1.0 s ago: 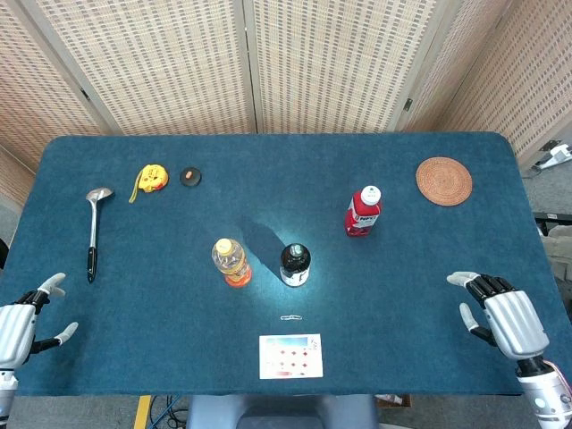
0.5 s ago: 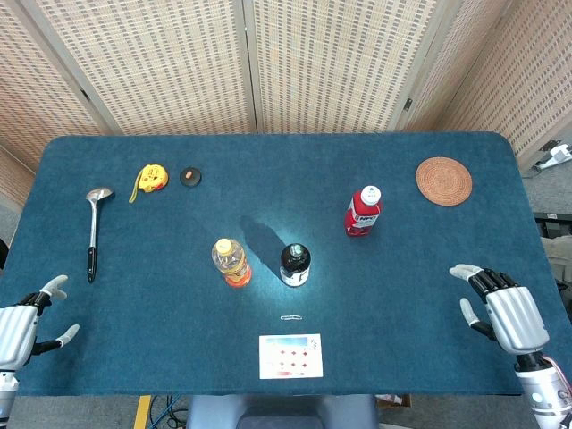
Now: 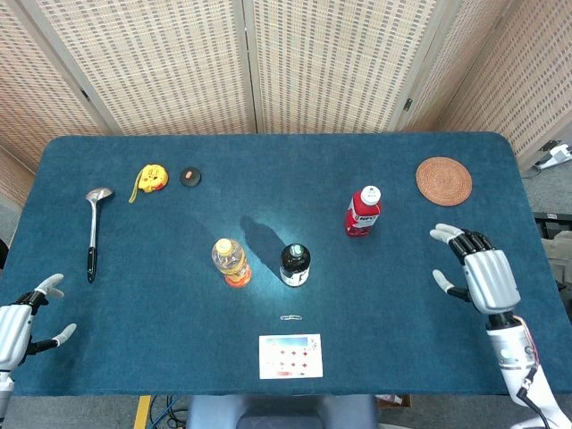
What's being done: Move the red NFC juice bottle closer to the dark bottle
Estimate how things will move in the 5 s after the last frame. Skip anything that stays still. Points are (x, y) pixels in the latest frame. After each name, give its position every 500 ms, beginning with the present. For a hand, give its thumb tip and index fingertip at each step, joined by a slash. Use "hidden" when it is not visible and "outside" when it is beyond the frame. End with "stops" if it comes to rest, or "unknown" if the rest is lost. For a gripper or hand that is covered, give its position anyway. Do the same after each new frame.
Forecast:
red NFC juice bottle: (362, 213) (362, 213) (362, 213) (362, 213) (362, 213) (359, 213) (362, 217) (361, 240) (359, 259) (355, 268) (352, 270)
left robot hand: (74, 325)/(62, 276) (73, 325)/(59, 275) (68, 324)/(54, 275) (64, 323)/(50, 274) (64, 323)/(50, 275) (64, 323)/(50, 275) (66, 324)/(52, 275) (70, 325)/(56, 277) stops
right robot hand: (435, 272)/(431, 233) (415, 237)/(417, 197) (398, 222)/(400, 184) (380, 226)/(380, 181) (369, 230)/(369, 186) (358, 233)/(354, 190) (357, 231)/(359, 198) (357, 255)/(355, 223) (356, 274)/(352, 243) (352, 283)/(349, 251) (354, 286)/(345, 237)

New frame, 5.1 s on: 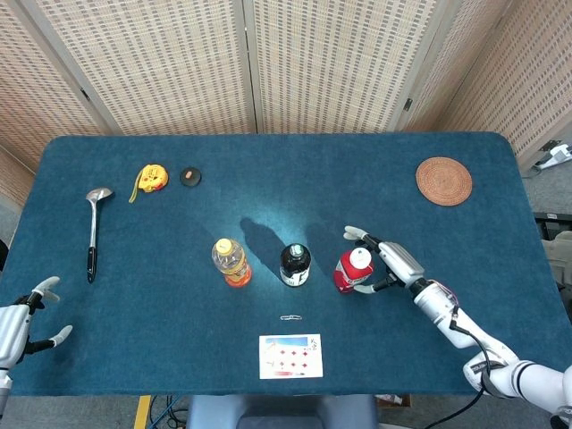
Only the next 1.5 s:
right robot hand: (355, 287)/(345, 235) (385, 288)/(374, 231) (450, 301)/(445, 237) (474, 317)/(475, 253)

